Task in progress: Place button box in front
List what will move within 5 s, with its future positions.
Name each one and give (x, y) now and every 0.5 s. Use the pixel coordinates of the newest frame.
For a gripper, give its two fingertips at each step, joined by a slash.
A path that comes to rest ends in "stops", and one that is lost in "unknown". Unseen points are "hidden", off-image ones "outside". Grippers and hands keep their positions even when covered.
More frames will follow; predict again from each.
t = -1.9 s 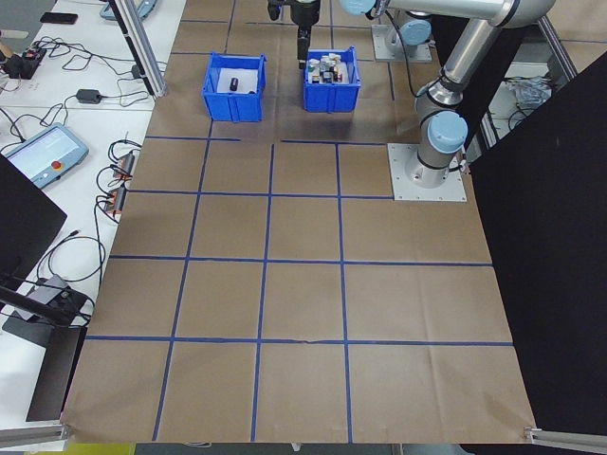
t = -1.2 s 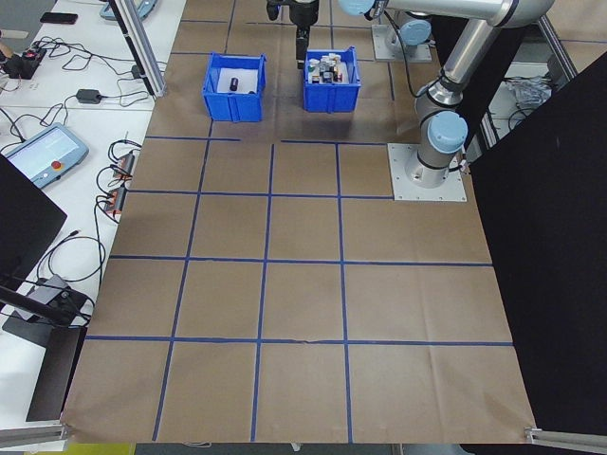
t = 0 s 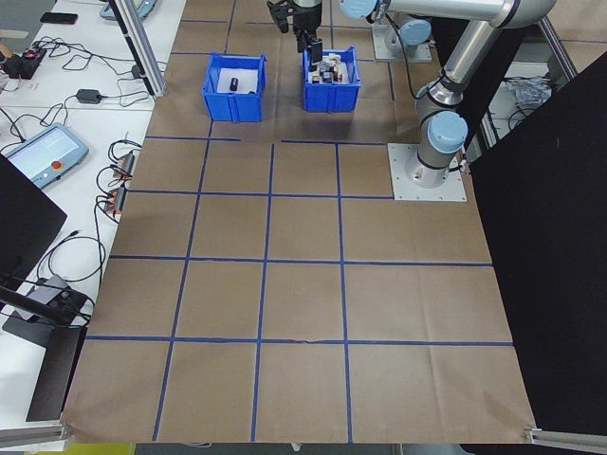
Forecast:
blue bin with white liner: (234, 88) (234, 88) (234, 88) (234, 88) (234, 88) (234, 88) (234, 88) (234, 88) (231, 76) (227, 57) (222, 39)
left gripper: outside outside outside outside (239, 44)/(266, 46) (241, 56)/(267, 59) (243, 75)/(269, 78) (248, 82)/(265, 83) (248, 69)/(260, 70) (245, 48)/(256, 49) (242, 28)/(252, 28)
right gripper: (315, 67)/(303, 59) (338, 63)/(314, 59) (354, 61)/(323, 60) (358, 63)/(329, 62) (363, 65)/(335, 64) (364, 66)/(337, 65) (363, 67)/(338, 66) (361, 69)/(342, 69) (359, 69)/(345, 69) stops

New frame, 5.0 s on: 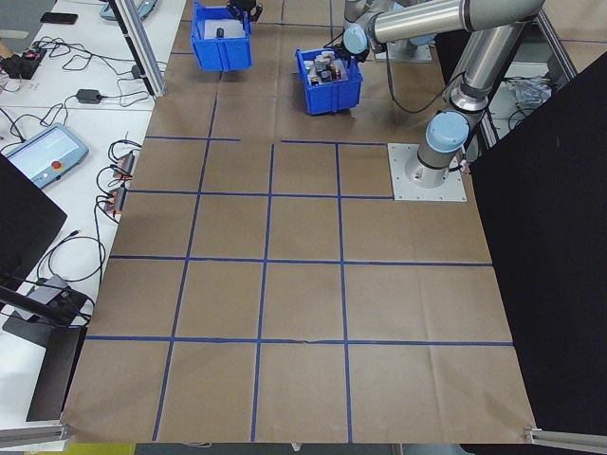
blue bin of buttons: (329, 82) (295, 78) (262, 75) (236, 72) (231, 74) stops
blue bin with white liner: (222, 37) (239, 24) (256, 12) (273, 3) (291, 2) (304, 6) (309, 19) (312, 34) (314, 48) (317, 63) (317, 71)
left gripper: (242, 26)/(251, 27) outside outside outside outside outside outside outside outside (336, 54)/(343, 54) (337, 64)/(344, 64)
right gripper: (356, 66)/(346, 66) (323, 65)/(313, 65) (290, 64)/(280, 63) (264, 62)/(255, 61) (261, 62)/(250, 61) (260, 59)/(247, 57) (267, 52)/(244, 48) (278, 57)/(263, 51) (290, 62)/(282, 53) (302, 67)/(301, 56) (302, 68)/(303, 58)

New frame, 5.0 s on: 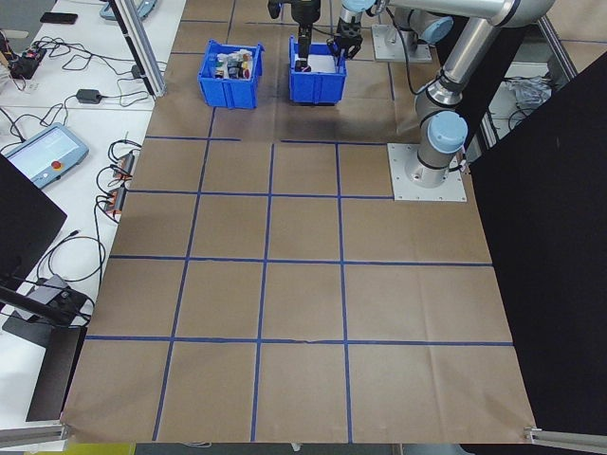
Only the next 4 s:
left gripper: (337, 64)/(344, 64) (331, 61)/(345, 62) (326, 57)/(346, 59) (318, 46)/(342, 49) (305, 24)/(328, 26) outside outside outside outside

